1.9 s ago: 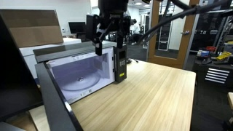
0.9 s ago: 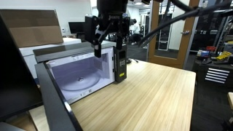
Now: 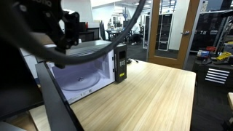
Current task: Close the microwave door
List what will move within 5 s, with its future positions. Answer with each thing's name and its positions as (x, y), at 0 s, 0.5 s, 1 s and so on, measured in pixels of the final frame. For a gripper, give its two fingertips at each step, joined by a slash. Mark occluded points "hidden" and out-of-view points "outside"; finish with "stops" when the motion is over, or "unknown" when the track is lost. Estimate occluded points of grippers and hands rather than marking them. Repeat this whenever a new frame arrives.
black microwave door with green handle: (58, 106) (58, 106) (59, 106) (68, 107) (76, 108) (89, 105) (86, 103) (85, 96) (83, 89) (82, 85) (81, 84)
black two-finger robot gripper: (25, 79)/(60, 68) (6, 111)/(23, 94) (0, 130)/(13, 114) (12, 130)/(30, 120) (24, 130)/(47, 125) (65, 111)/(69, 108) (78, 98)/(82, 96) (87, 87)/(91, 85) (86, 84)/(97, 77) (75, 93)/(98, 75) (84, 84)/(101, 71)

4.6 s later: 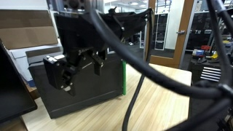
black microwave door with green handle: (82, 84) (81, 83) (80, 82) (78, 80) (75, 79) stops
black two-finger robot gripper: (72, 95)/(98, 75) (87, 82)/(102, 70) (102, 68)/(106, 66) (104, 60)/(106, 59) (100, 58)/(102, 57) (99, 58)/(101, 57) (98, 55)/(103, 53) (96, 50)/(108, 45) (104, 54)/(120, 47) (112, 58)/(132, 48) (124, 55)/(142, 46)

